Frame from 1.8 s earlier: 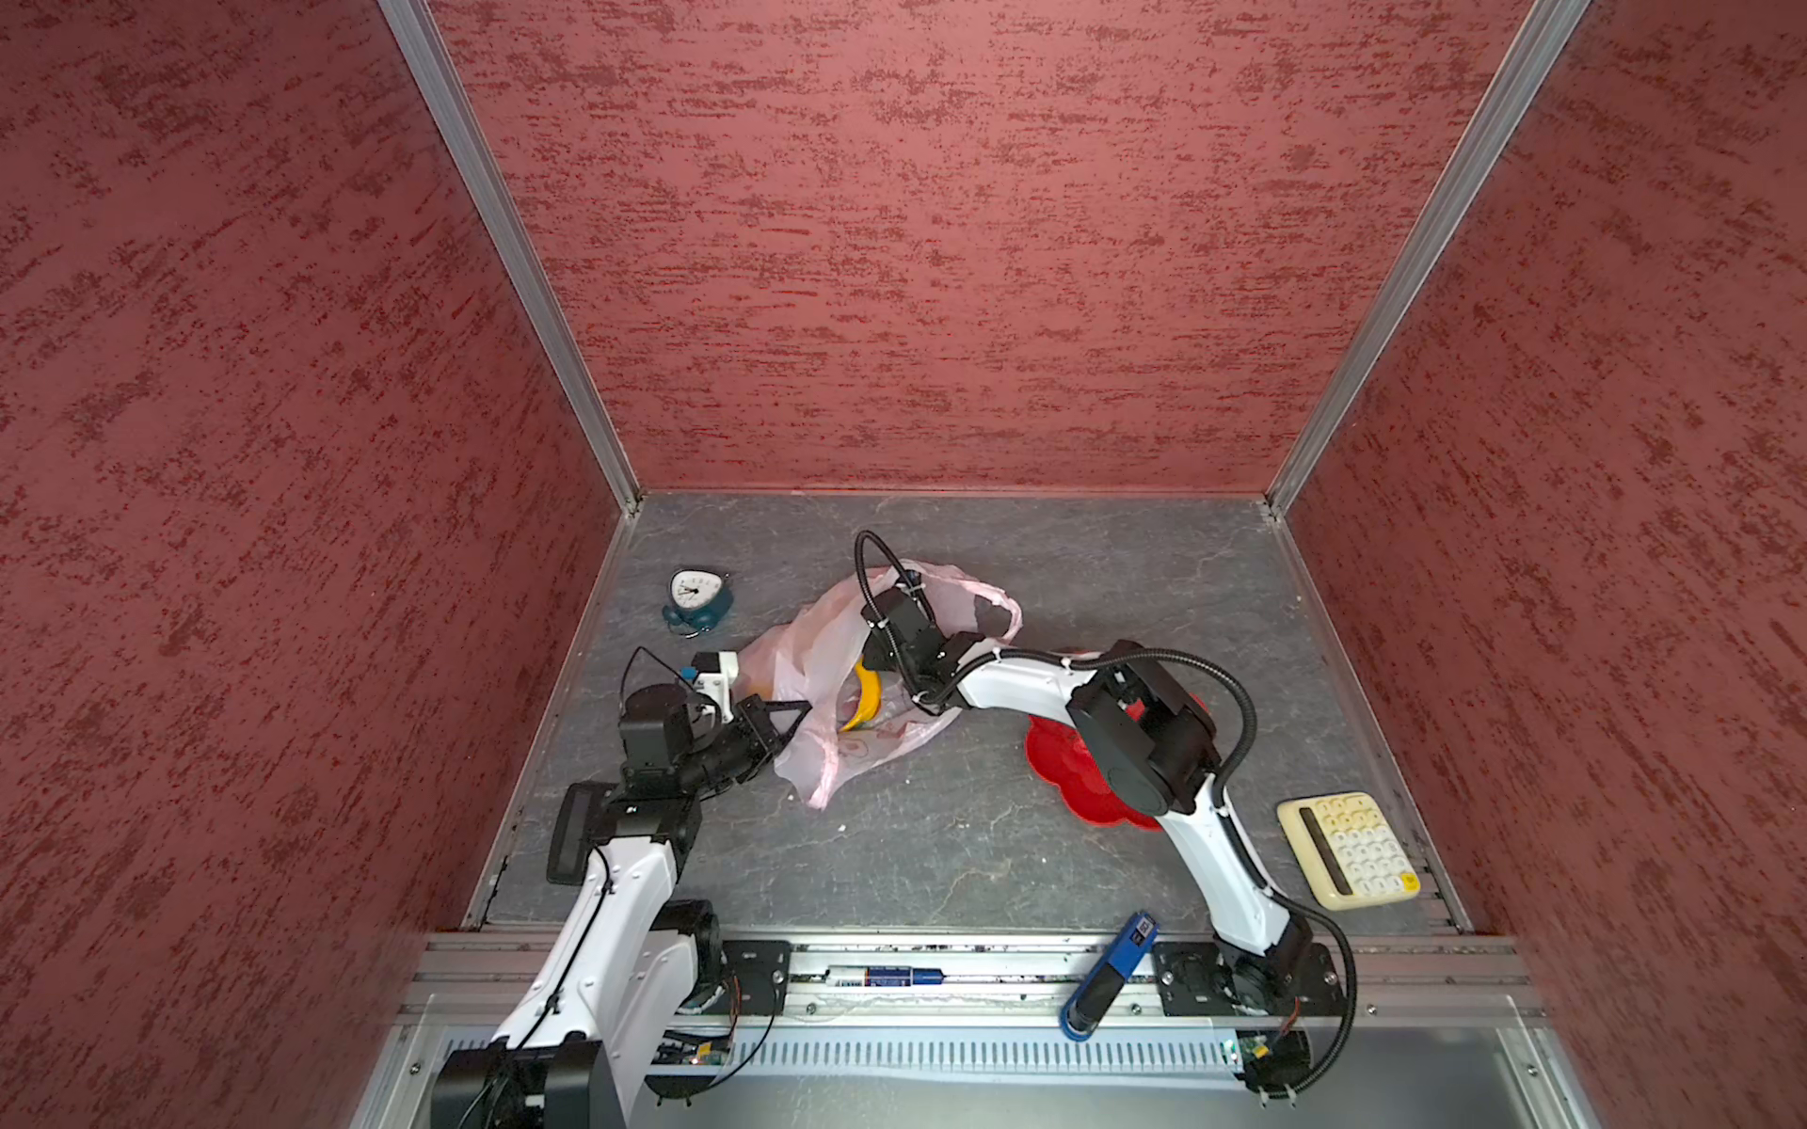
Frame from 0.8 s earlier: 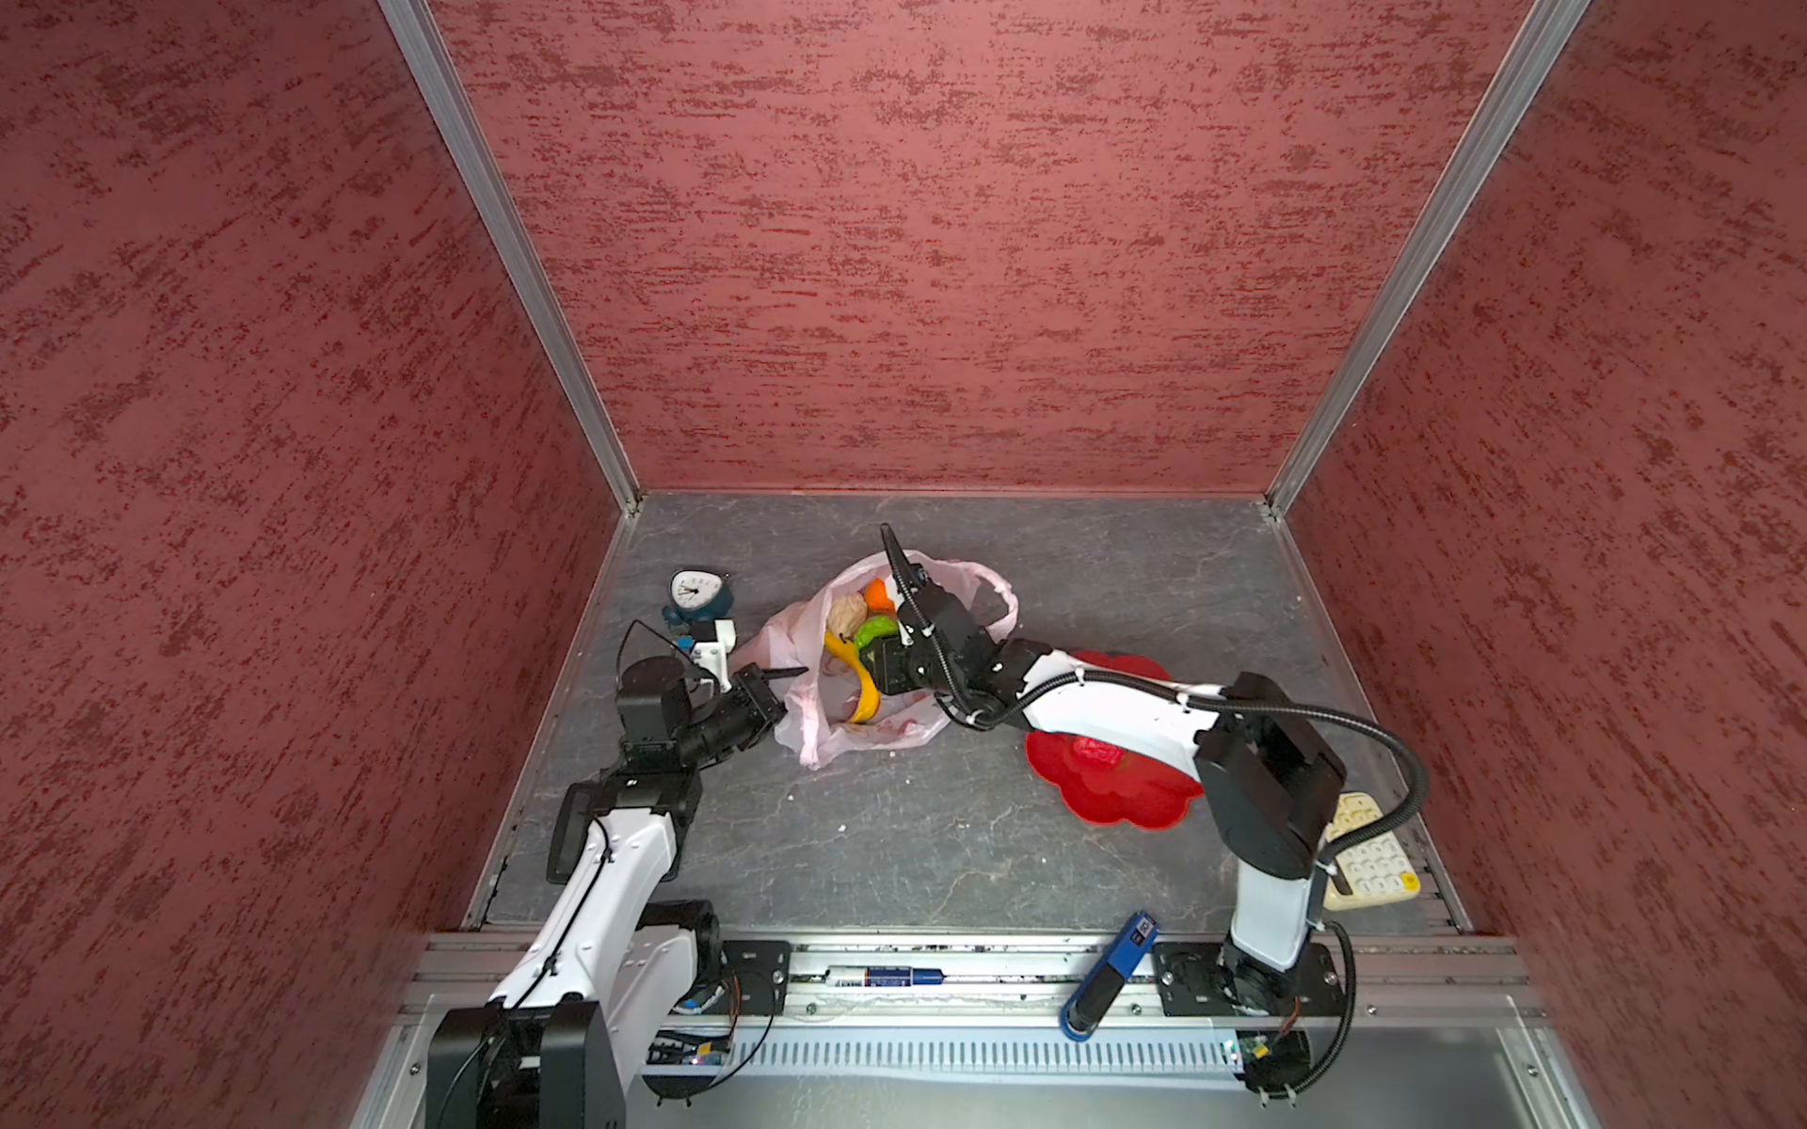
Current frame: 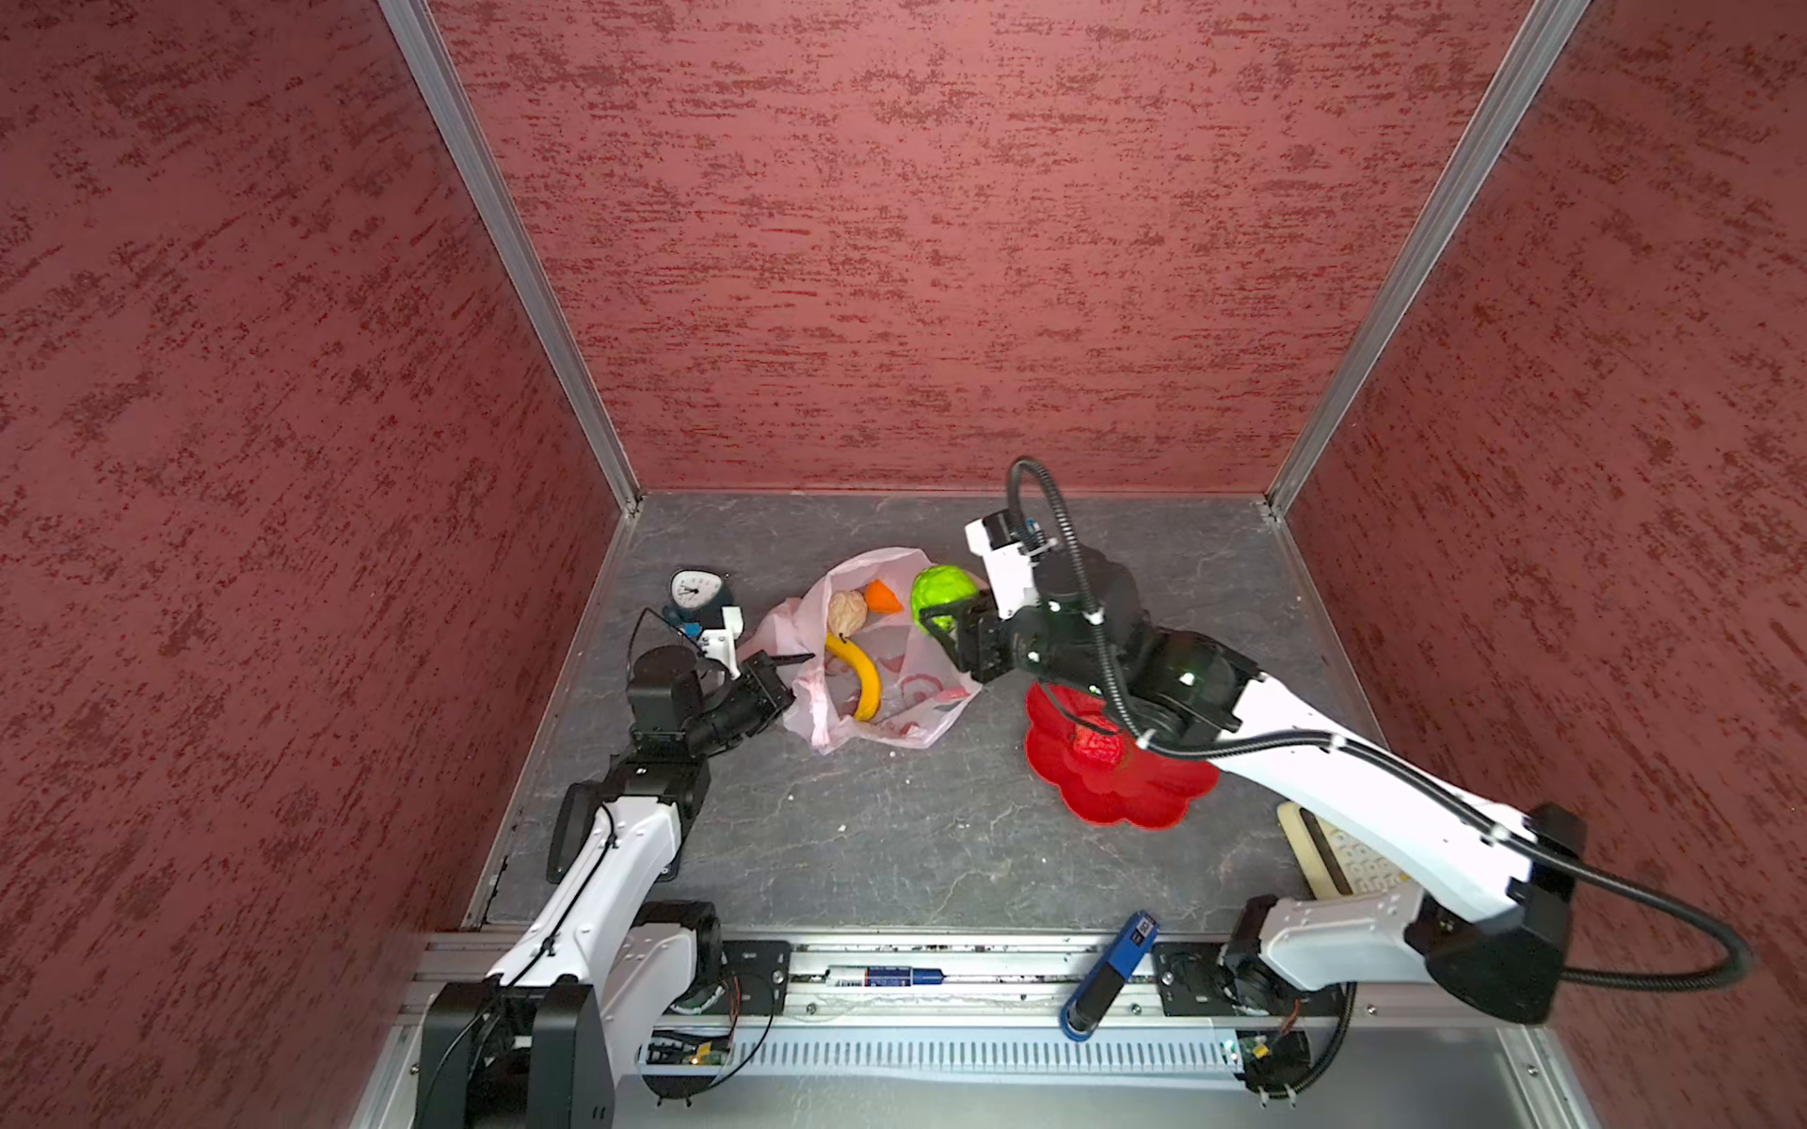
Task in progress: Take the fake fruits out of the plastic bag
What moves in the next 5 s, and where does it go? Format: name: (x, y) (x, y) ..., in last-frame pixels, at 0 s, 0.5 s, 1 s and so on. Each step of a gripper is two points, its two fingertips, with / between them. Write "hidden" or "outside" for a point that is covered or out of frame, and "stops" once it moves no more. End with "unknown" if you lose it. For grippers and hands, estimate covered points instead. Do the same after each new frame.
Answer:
pink plastic bag: (872, 652) (878, 652) (878, 652) (878, 652) (878, 655) (878, 663) (872, 673) (870, 681) stops
green fruit: (946, 596) (1126, 604) hidden hidden (1126, 725) (1134, 710) (1135, 703) (1135, 700) (1135, 700) hidden hidden
robot's left gripper: (816, 660)/(816, 659) (815, 661)/(815, 661) (815, 662)/(815, 662) (816, 664)/(816, 664) (816, 665)/(816, 665) (816, 675)/(816, 675) (815, 711)/(815, 711) (811, 720)/(811, 720) stops
robot's right gripper: (925, 612)/(956, 599) (1106, 617)/(1142, 620) (1136, 713)/(1169, 721) (1119, 726)/(1150, 734) (1112, 720)/(1163, 733) (1103, 631)/(1155, 638) (864, 697)/(892, 678) (866, 750)/(889, 735) (874, 779)/(897, 763) (844, 702)/(879, 692) (847, 693)/(881, 687)

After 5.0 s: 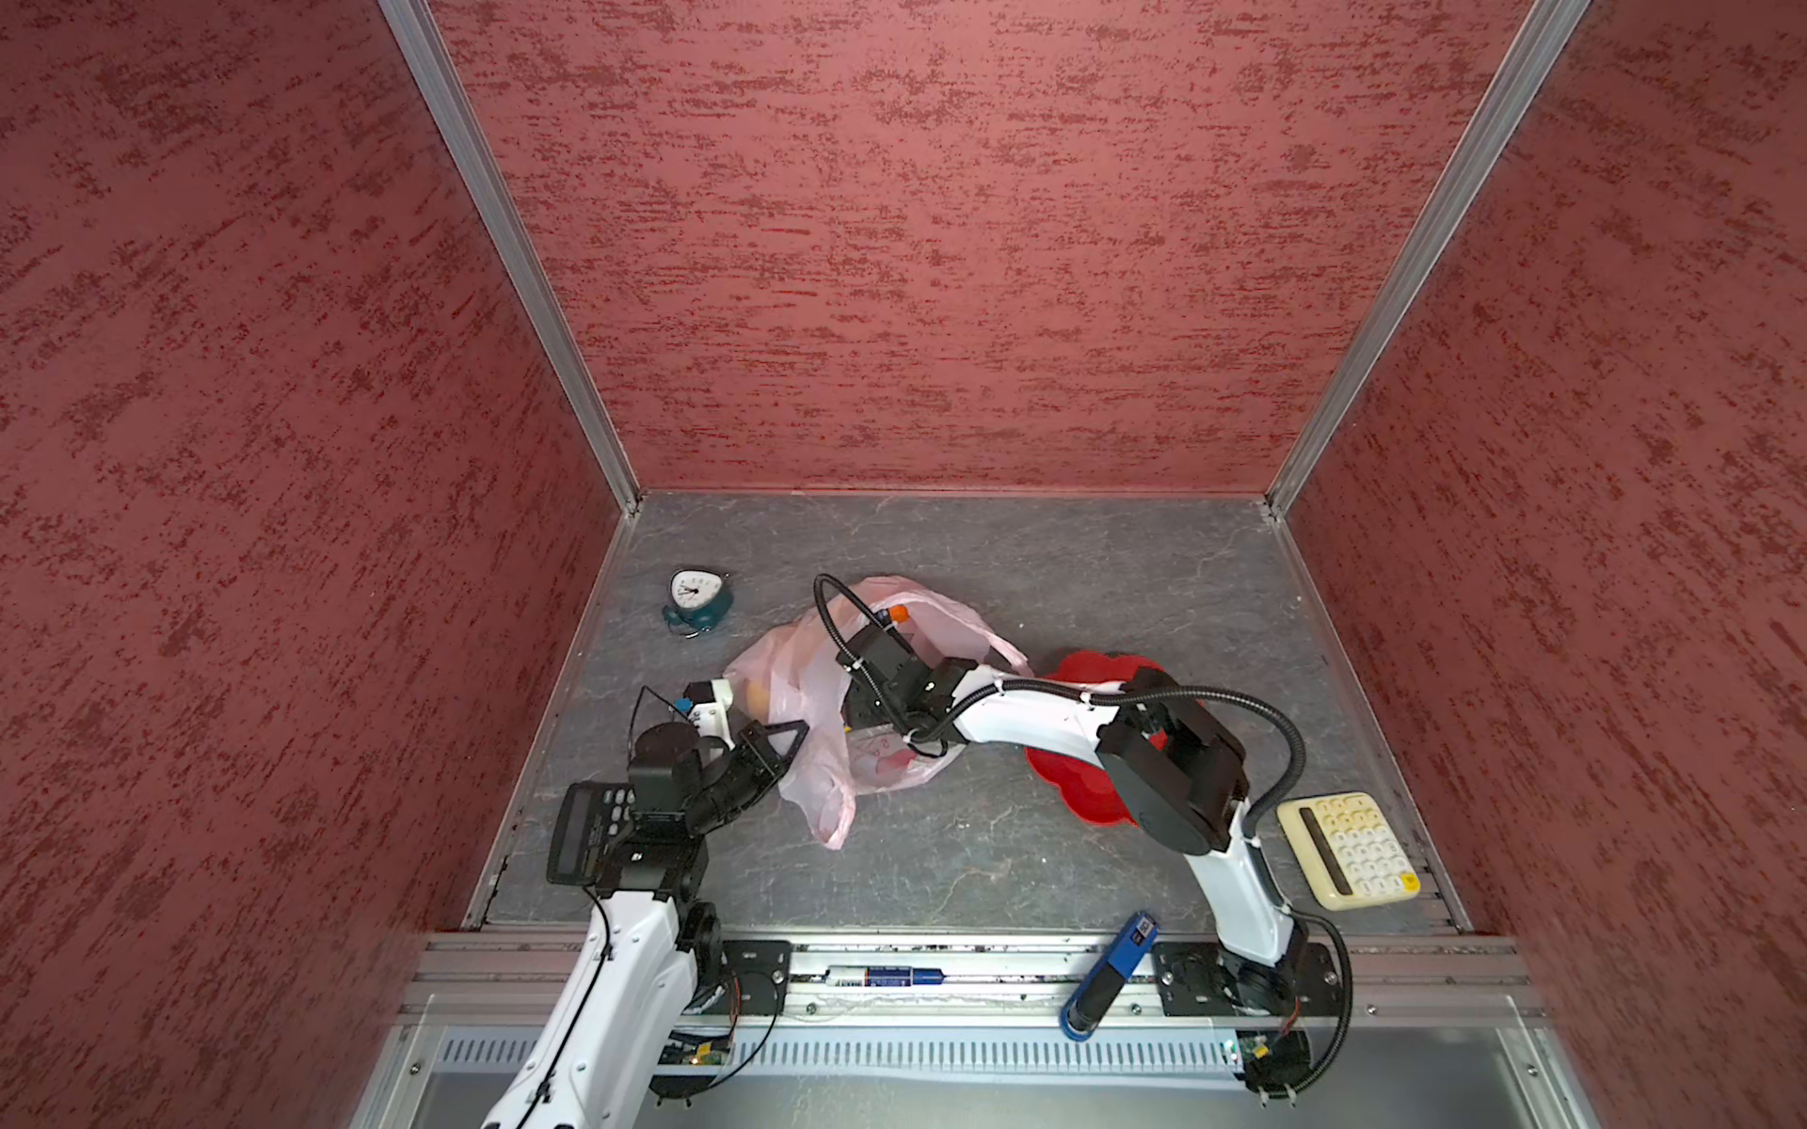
yellow banana: hidden (858, 700) (861, 700) (861, 672) (884, 660) (915, 655) (1049, 631) (1159, 677) (1163, 712) (1156, 717) (1147, 729)
robot's left gripper: (806, 727)/(806, 727) (807, 729)/(807, 729) (807, 727)/(808, 727) (806, 708)/(806, 708) (804, 693)/(805, 693) stops
robot's right gripper: (848, 693)/(881, 686) (857, 694)/(882, 691) (861, 689)/(877, 687) (863, 673)/(879, 671) (898, 676)/(916, 671) (946, 675)/(964, 669) (1108, 620)/(1129, 621) (1182, 737)/(1201, 744) (1175, 748)/(1193, 757) (1163, 745)/(1182, 755) (1161, 749)/(1184, 760)

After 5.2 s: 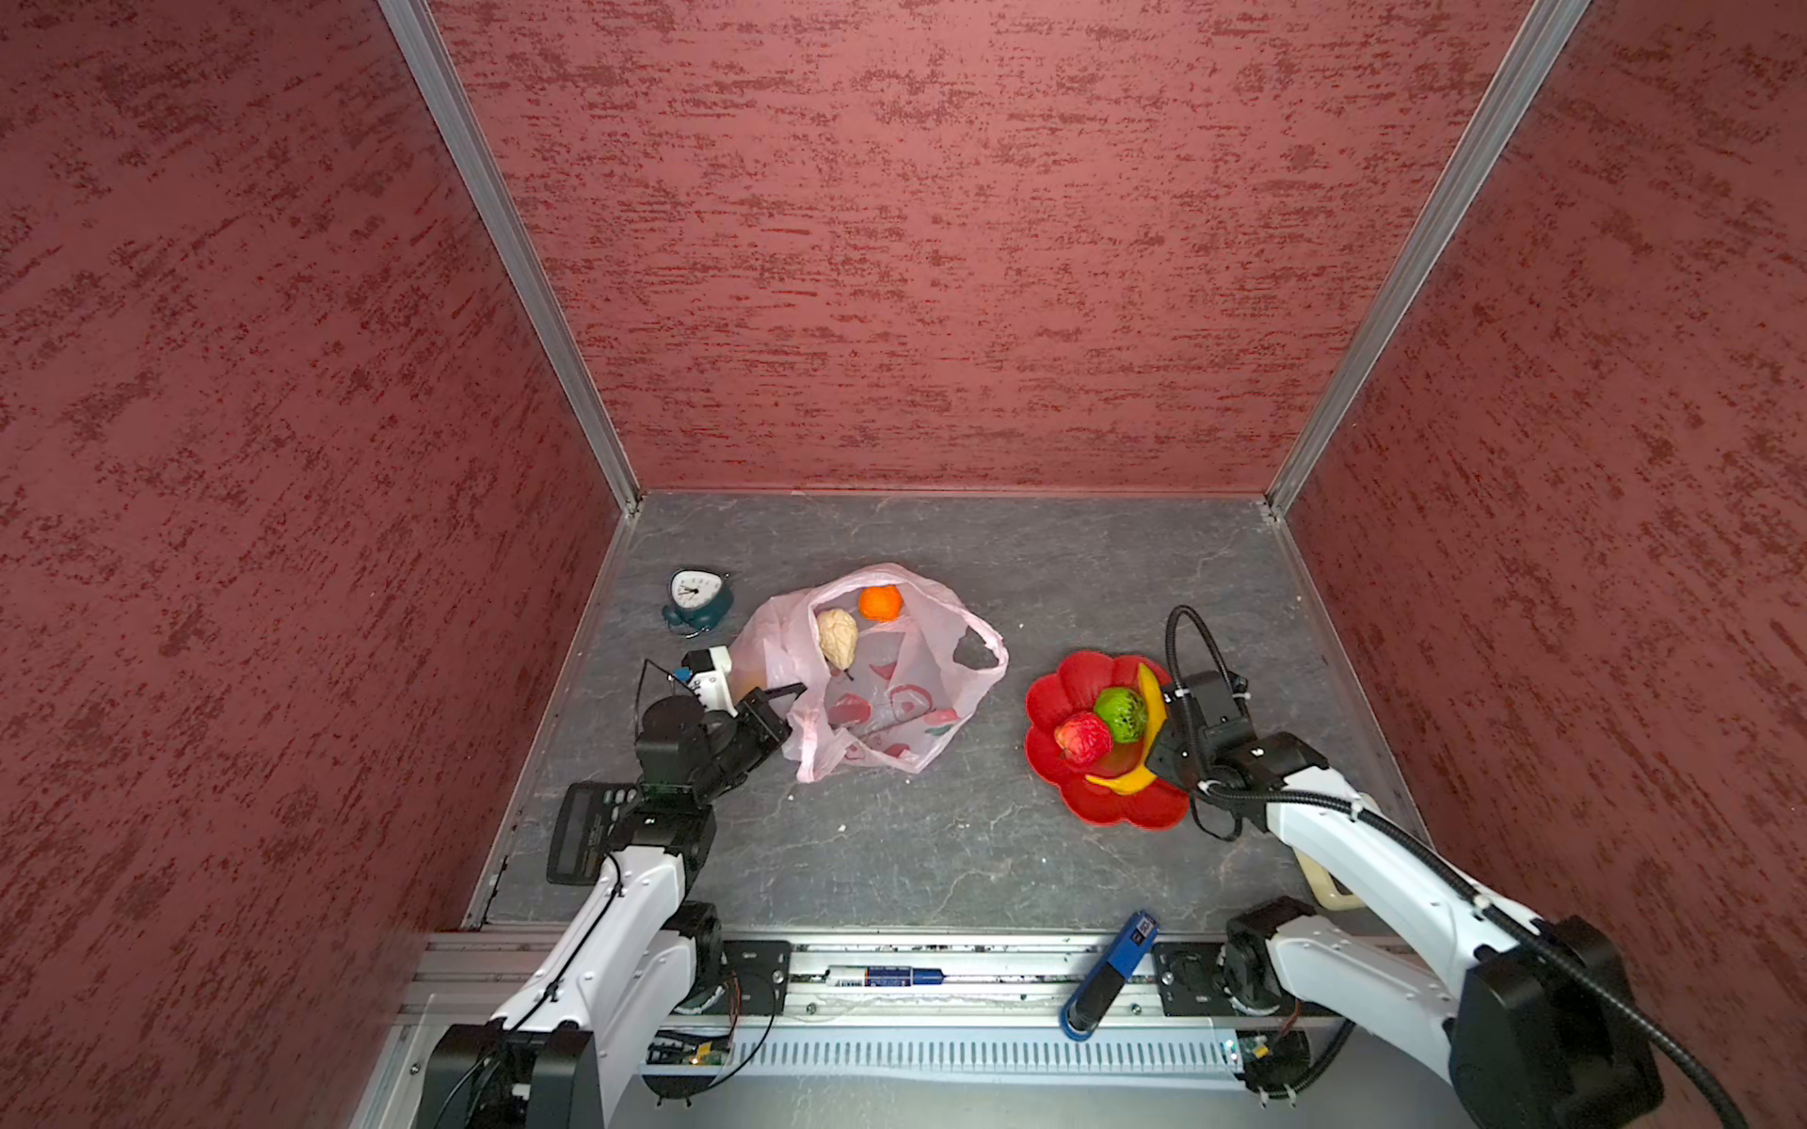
pink plastic bag: (864, 669) (867, 672) (867, 676) (861, 677) (854, 677) (845, 674) (836, 671) (827, 666) (827, 666) (836, 666) (841, 660)
robot's right gripper: (1160, 749)/(1185, 762) (1099, 629)/(1125, 633) (853, 658)/(876, 645) (828, 694)/(867, 682) (812, 640)/(862, 637) (800, 626)/(850, 626) (794, 616)/(843, 620) (793, 606)/(837, 613) (799, 607)/(832, 612) (813, 619)/(844, 623) (859, 625)/(891, 627)

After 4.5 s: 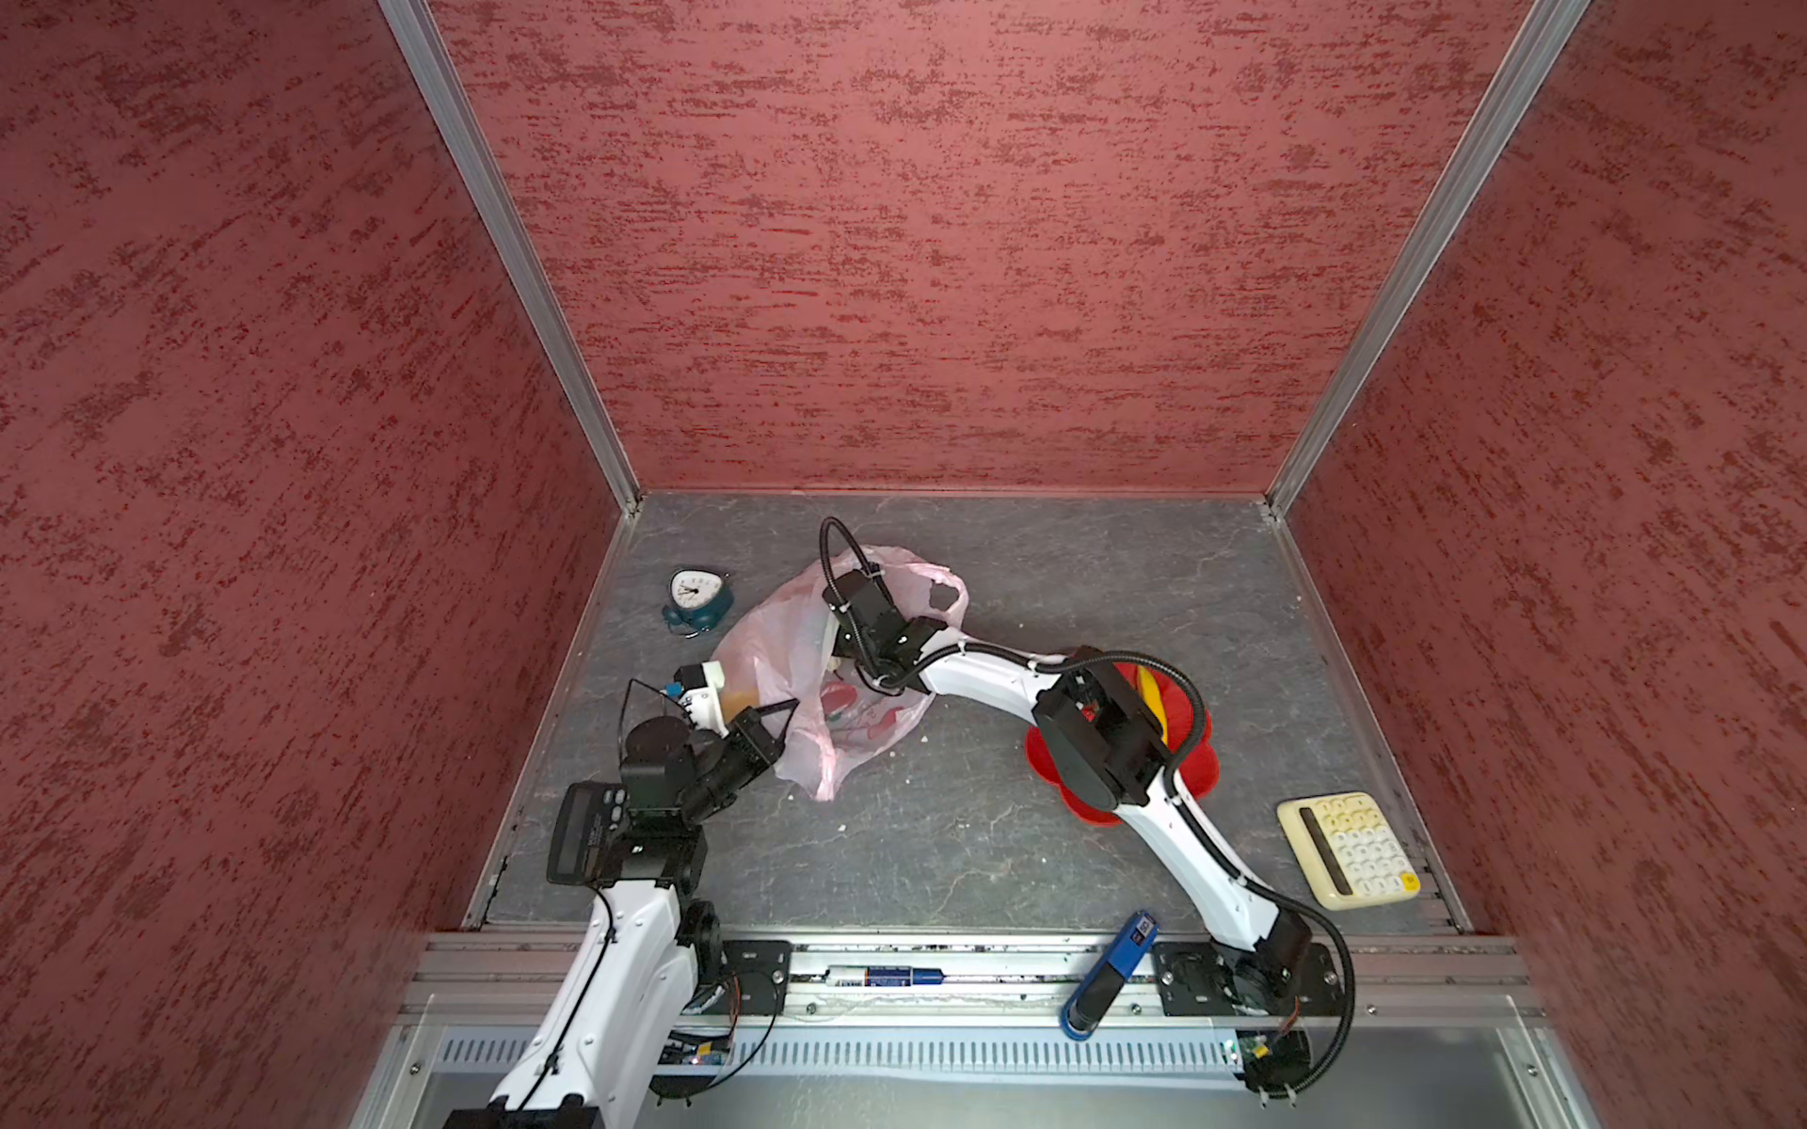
beige pear-shaped fruit: hidden hidden (926, 658) (1019, 677) (1109, 710) (1124, 740) (1139, 769) stops
robot's right gripper: (811, 617)/(842, 621) (856, 625)/(888, 628) (874, 631)/(907, 628) (1011, 622)/(1049, 621) (1123, 727)/(1161, 739) (1133, 748)/(1169, 764) (1131, 739)/(1166, 756) (1126, 736)/(1172, 759) (1129, 706)/(1182, 726) (1034, 642)/(1086, 641) (956, 594)/(1008, 571)

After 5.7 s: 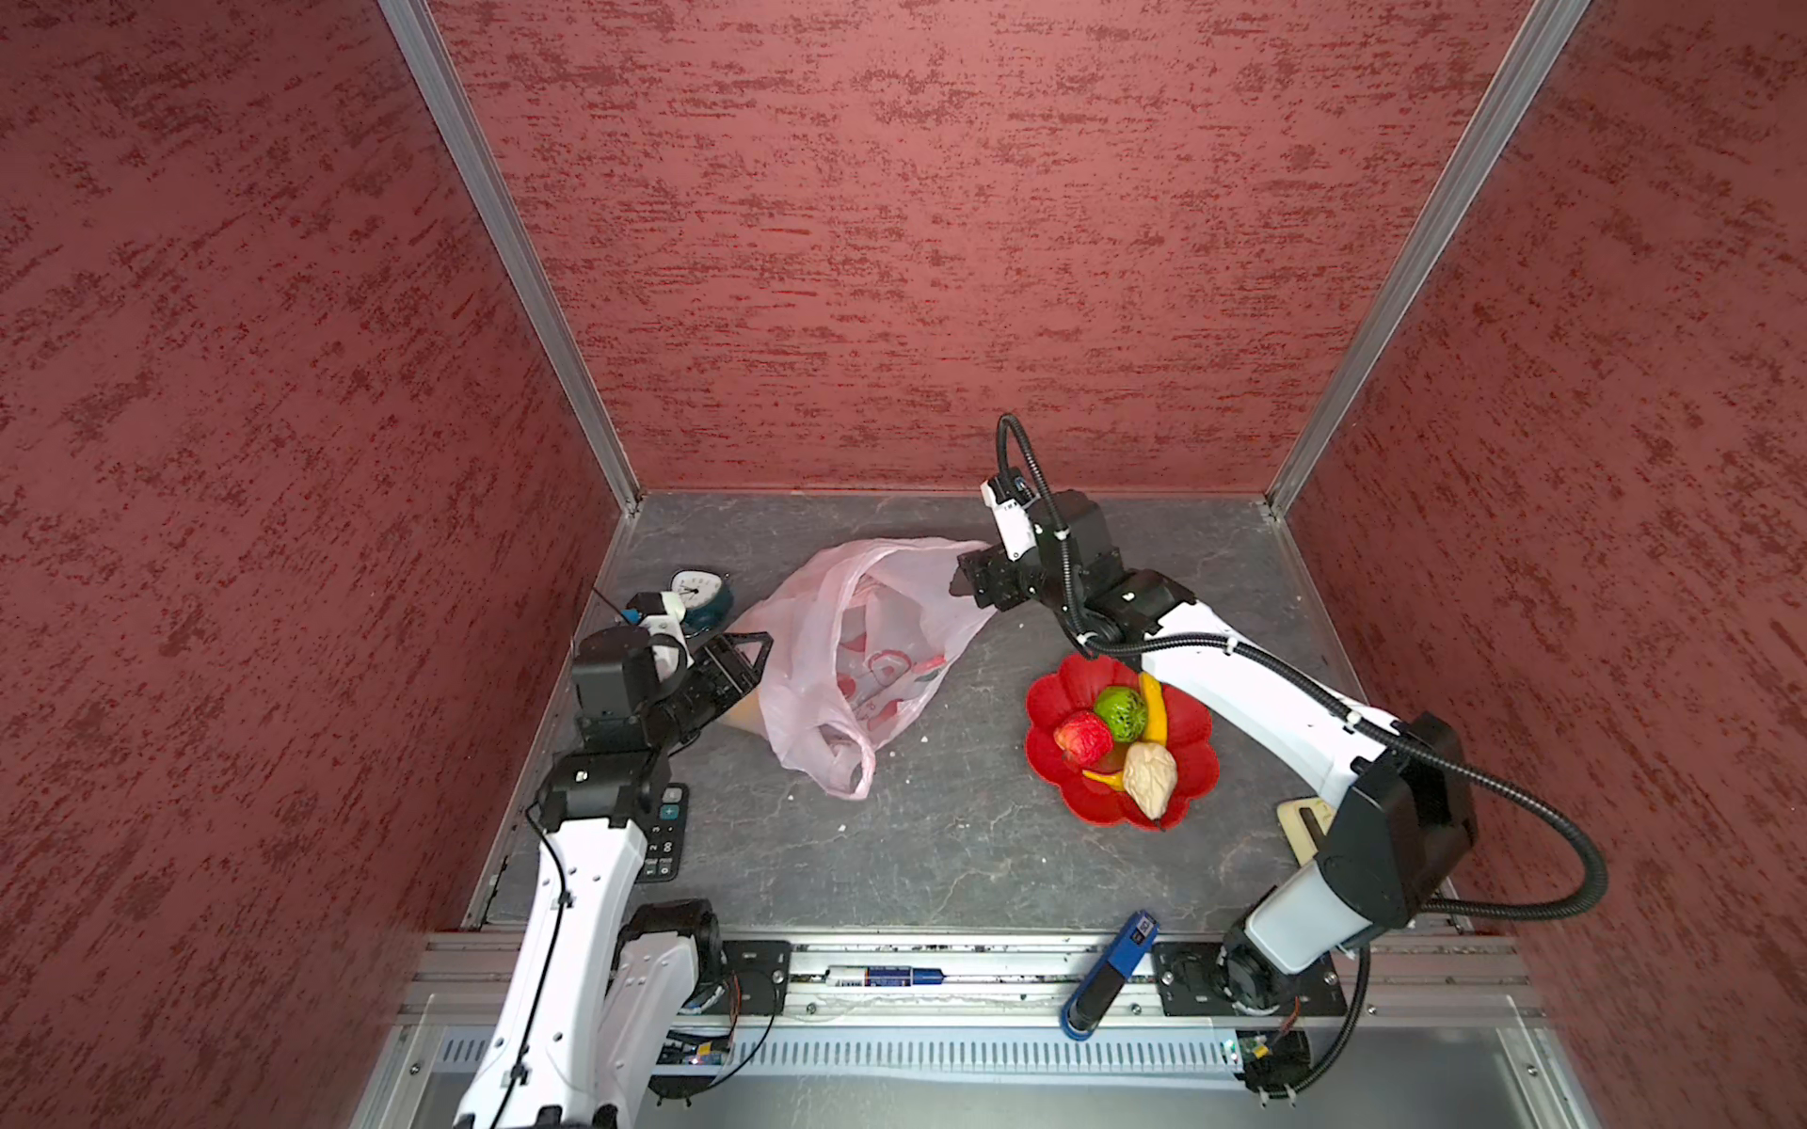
pink plastic bag: (855, 655) (853, 658) (864, 669) (874, 679) (883, 687) (883, 687) (868, 678) (851, 692) (846, 708) (841, 708) (855, 683)
orange fruit: hidden hidden hidden hidden hidden hidden (861, 601) (868, 632) (872, 664) (872, 683) (870, 683)
tan round fruit: (740, 706) (737, 703) hidden hidden hidden hidden hidden hidden hidden hidden (808, 658)
robot's left gripper: (749, 656)/(769, 639) (824, 634)/(880, 628) (826, 633)/(840, 636) (836, 619)/(839, 620) (847, 615)/(849, 616) (852, 609)/(853, 610) (839, 623)/(842, 623) (793, 650)/(829, 652) (760, 707)/(826, 706) (701, 727)/(770, 712) (756, 667)/(763, 664)
robot's right gripper: (961, 560)/(1013, 533) (957, 576)/(1006, 551) (970, 576)/(1022, 549) (964, 552)/(1019, 517) (950, 571)/(992, 527) (929, 609)/(964, 564) (908, 571)/(918, 560) (895, 560)/(900, 555) (892, 598)/(898, 593) stops

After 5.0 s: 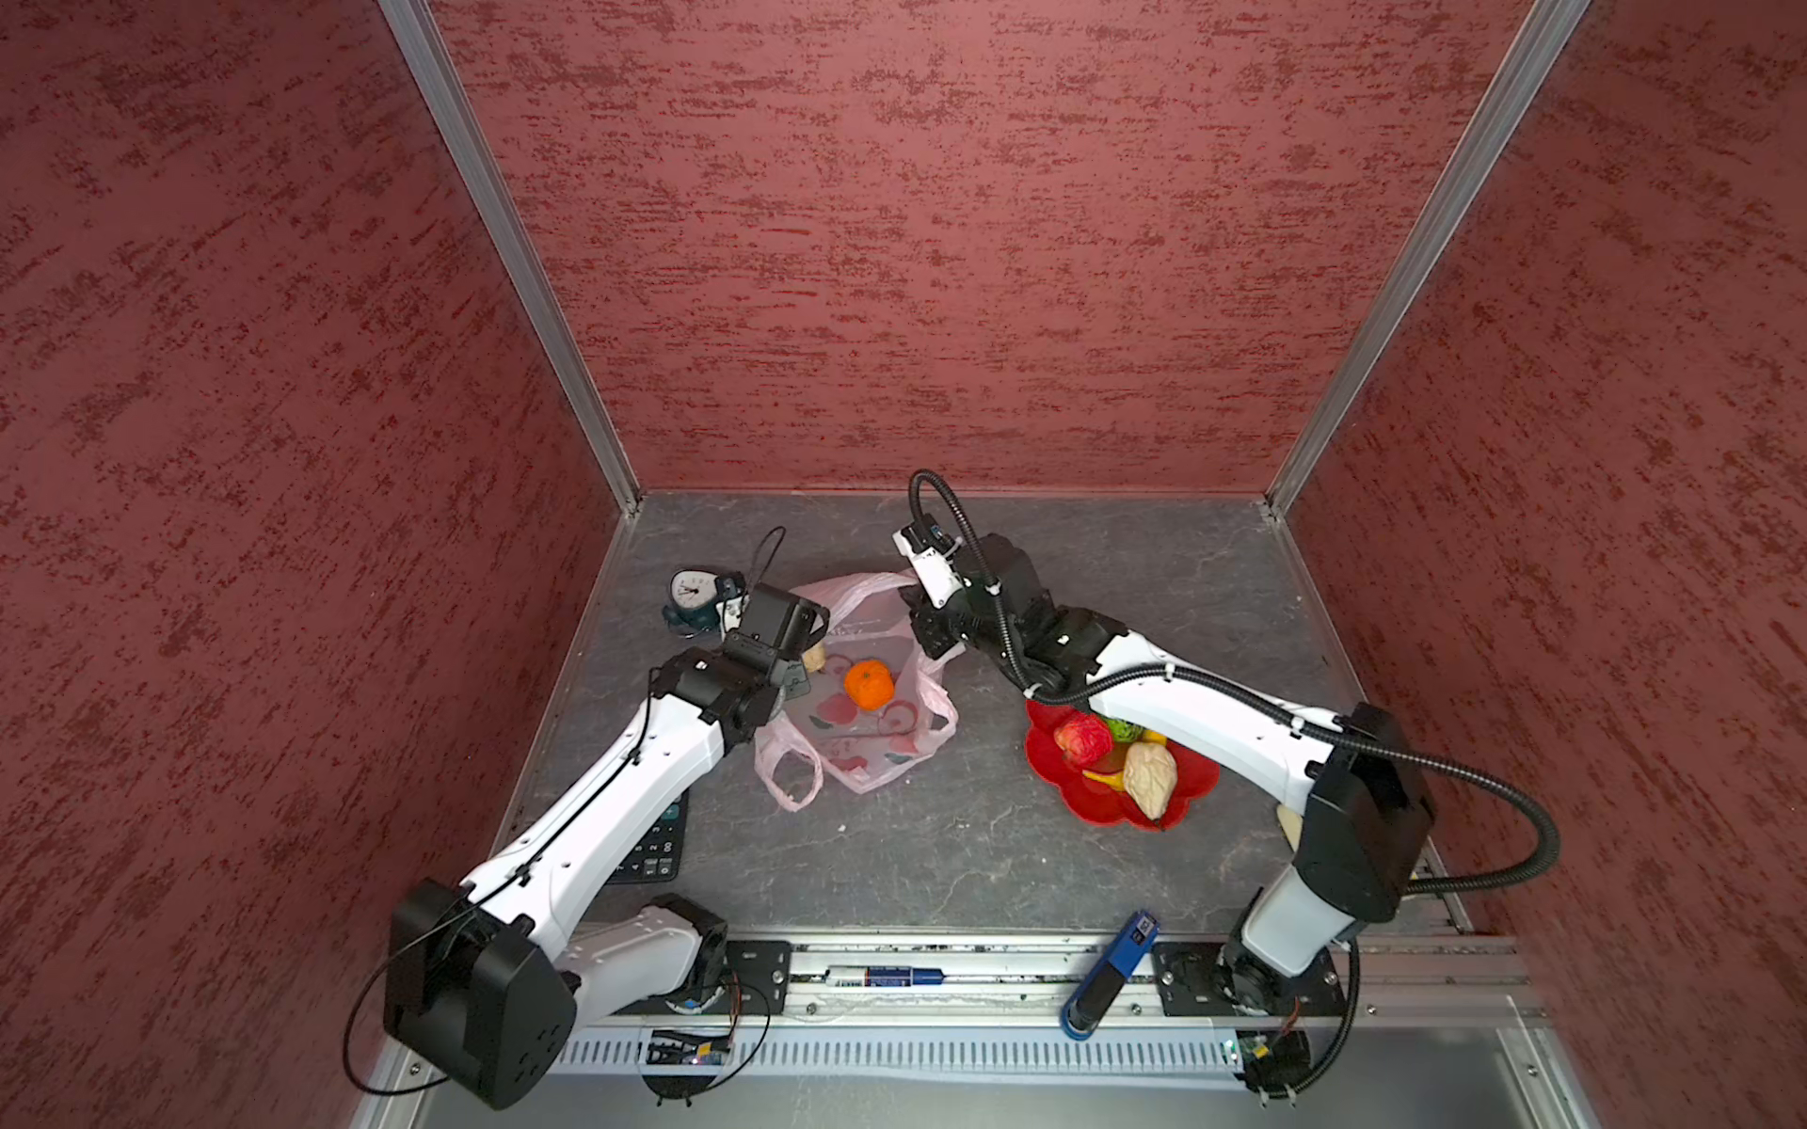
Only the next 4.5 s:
pink plastic bag: (855, 683) (877, 674) (895, 667) (896, 659) (907, 693) (919, 721) (907, 712) (886, 706) stops
orange fruit: (870, 683) (879, 681) (895, 682) (914, 690) (918, 696) (916, 700) (908, 697) hidden (903, 689) (900, 687)
tan round fruit: (808, 658) hidden (822, 692) (865, 673) (868, 675) (861, 680) hidden hidden (822, 663) (817, 663)
robot's left gripper: (756, 667)/(763, 664) (810, 637)/(816, 636) (859, 627)/(864, 628) (869, 627)/(874, 628) (847, 711)/(851, 711) (851, 750)/(854, 749) (858, 723)/(861, 723) (853, 731)/(856, 730) (841, 741)/(844, 740) (833, 736)/(837, 735)
robot's right gripper: (900, 591)/(906, 587) (908, 603)/(914, 599) (928, 597)/(934, 594) (950, 586)/(956, 584) (942, 604)/(960, 596) (967, 640)/(1016, 612) (935, 683)/(958, 667) (887, 718)/(908, 704) (912, 697)/(935, 684) (970, 637)/(1022, 613)

